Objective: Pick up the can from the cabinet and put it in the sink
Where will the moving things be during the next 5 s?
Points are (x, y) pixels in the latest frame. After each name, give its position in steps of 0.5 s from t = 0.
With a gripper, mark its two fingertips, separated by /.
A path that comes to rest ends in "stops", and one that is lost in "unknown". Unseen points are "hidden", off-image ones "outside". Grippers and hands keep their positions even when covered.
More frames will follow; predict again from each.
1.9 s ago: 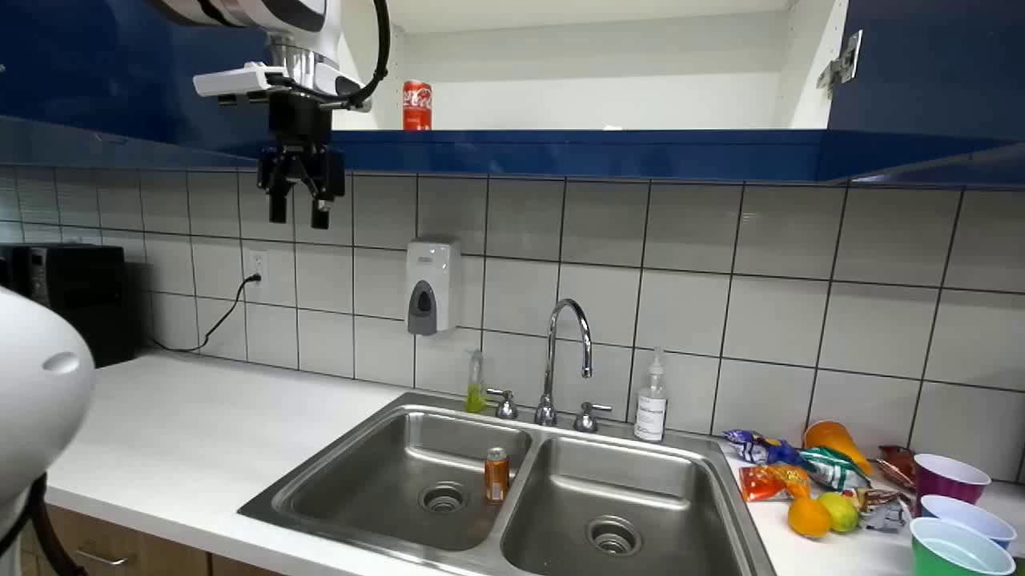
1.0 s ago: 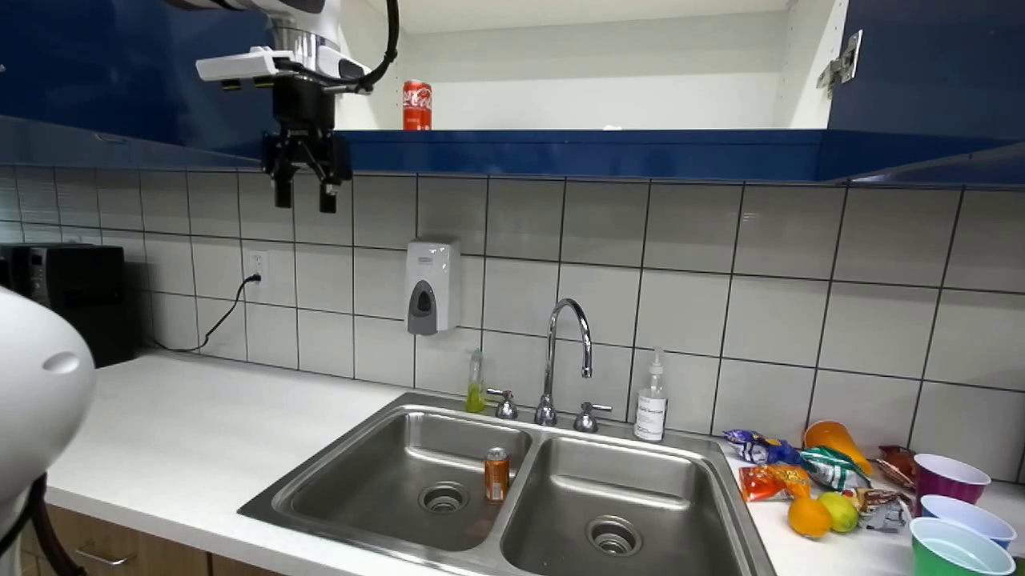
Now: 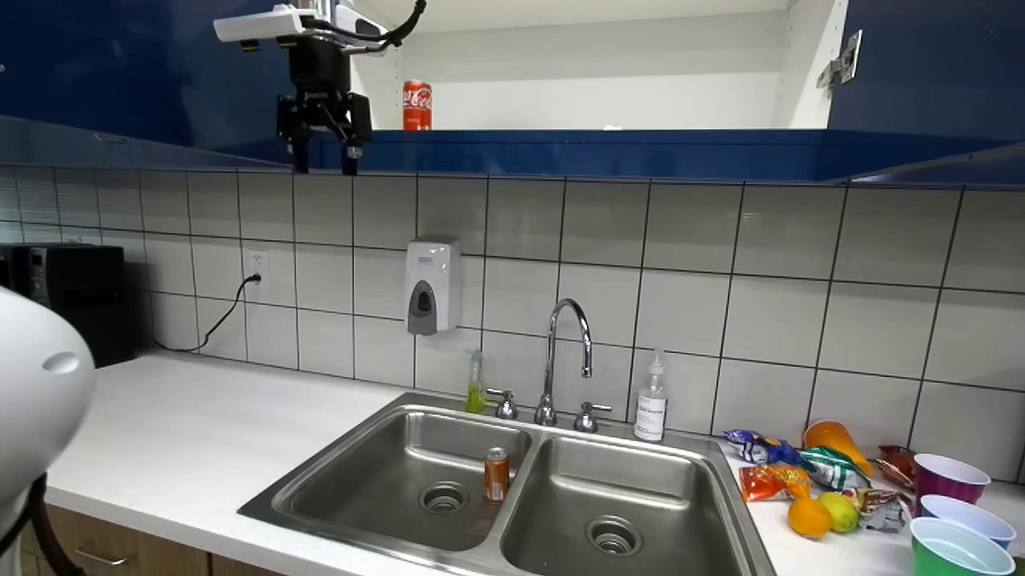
gripper: (352, 176)/(304, 174) (358, 164)/(309, 162) (360, 164)/(311, 162) (362, 162)/(314, 160) (365, 150)/(317, 148) (375, 127)/(327, 128) (393, 114)/(347, 117) (410, 105)/(365, 108) (420, 108)/(378, 111) (427, 111)/(386, 114) (428, 111)/(388, 113)

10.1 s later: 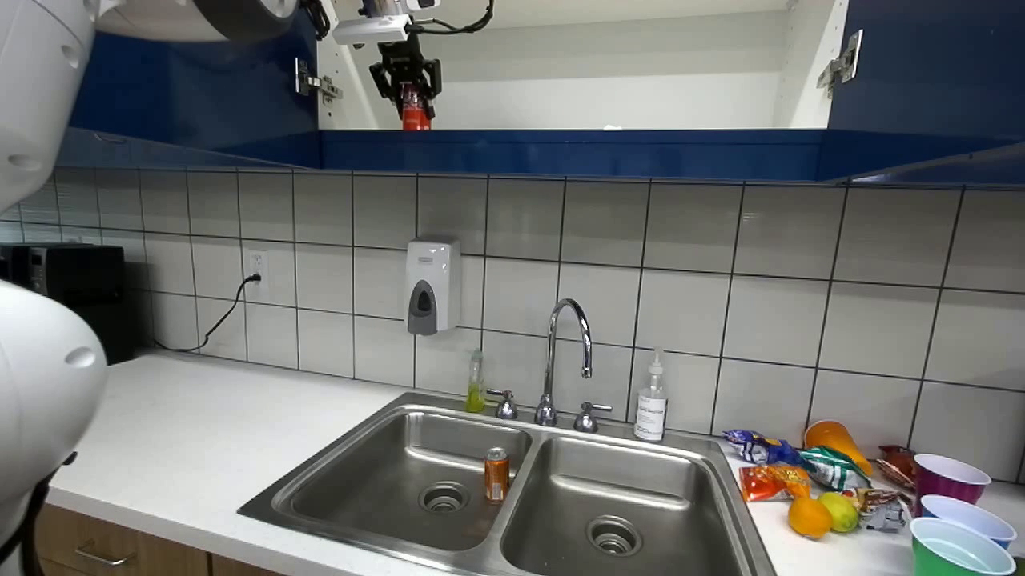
red Coca-Cola can: (415, 107) (412, 103) (409, 98) (402, 95) (394, 93) (379, 94) (365, 105) (362, 130) (365, 159) (369, 189) (371, 216)
gripper: (431, 118)/(406, 119) (428, 110)/(403, 111) (425, 102)/(400, 104) (423, 100)/(397, 101) (415, 97)/(388, 99) (400, 97)/(372, 99) (384, 109)/(354, 111) (383, 127)/(352, 129) (384, 157)/(353, 158) (390, 196)/(359, 196) (391, 224)/(360, 224)

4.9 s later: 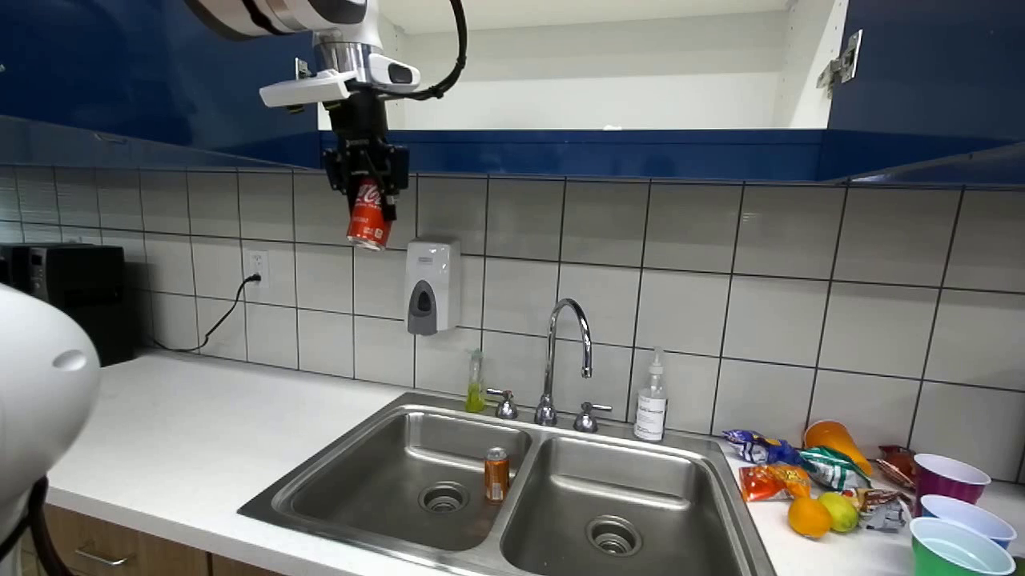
red Coca-Cola can: (372, 213) (370, 237) (369, 260) (368, 288) (374, 319) (381, 350) (383, 362) (383, 362) (386, 367) (390, 372) (398, 382)
gripper: (391, 221)/(360, 220) (391, 245)/(360, 244) (389, 267)/(358, 265) (386, 295)/(356, 293) (395, 331)/(365, 327) (399, 359)/(370, 355) (400, 368)/(372, 364) (401, 368)/(372, 364) (400, 371)/(371, 366) (405, 379)/(377, 374) (414, 389)/(388, 384)

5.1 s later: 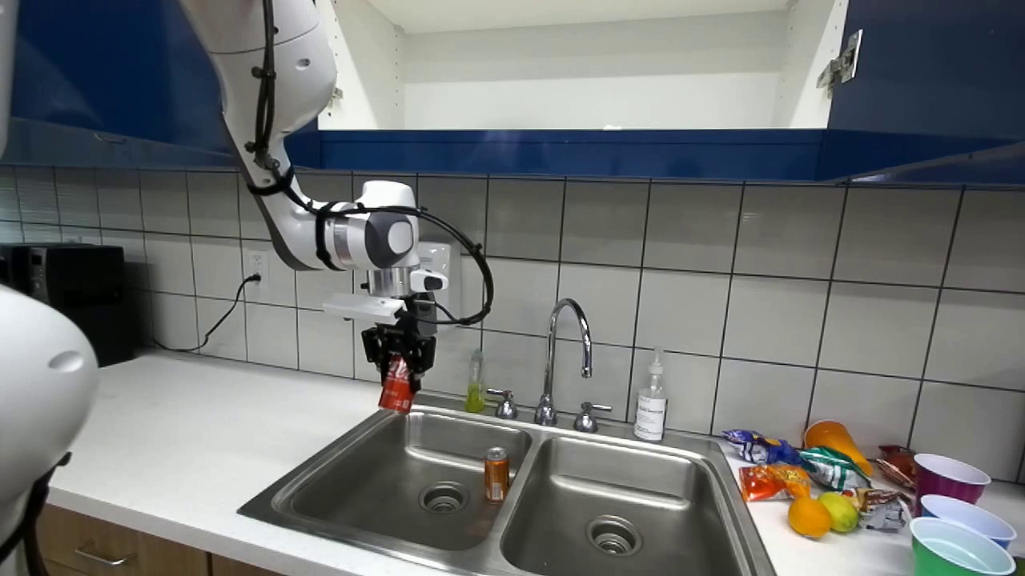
red Coca-Cola can: (399, 384) (397, 402) (396, 424) (397, 444) (397, 462) (394, 474) (394, 479) (393, 481) (391, 484) (389, 489) (387, 494)
gripper: (415, 390)/(388, 386) (413, 408)/(386, 403) (411, 431)/(385, 426) (413, 449)/(387, 444) (413, 466)/(388, 461) (410, 477)/(384, 473) (408, 482)/(383, 477) (407, 482)/(383, 478) (406, 484)/(382, 480) (404, 489)/(380, 484) (404, 492)/(378, 487)

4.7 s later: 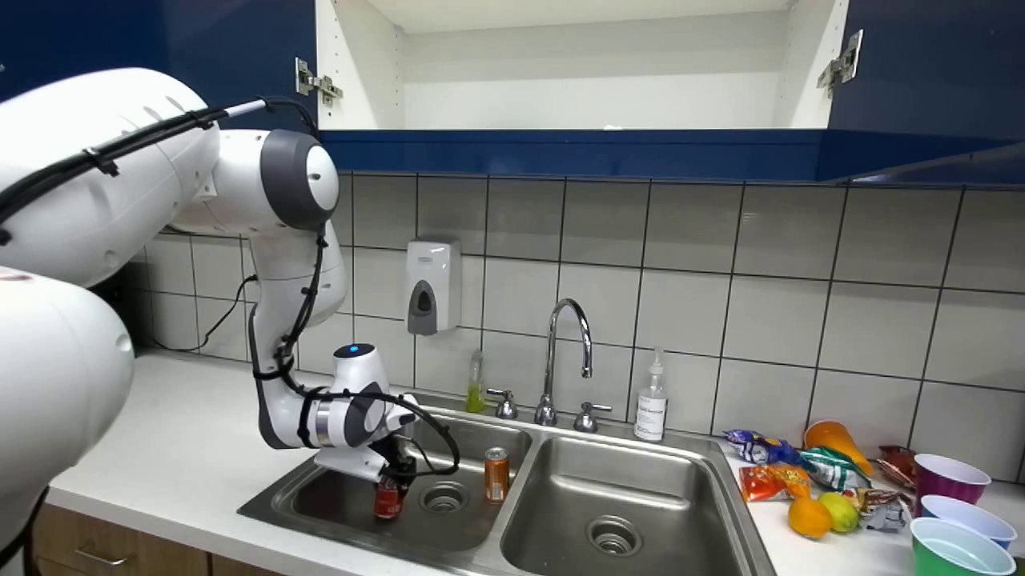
gripper: (403, 493)/(379, 488) (408, 489)/(374, 483) (410, 484)/(374, 478) (409, 476)/(373, 471) (407, 465)/(372, 461) (407, 458)/(372, 454) (406, 454)/(371, 449) (394, 455)/(358, 450) (379, 456)/(342, 450) (367, 459)/(329, 451) (356, 457)/(316, 448)

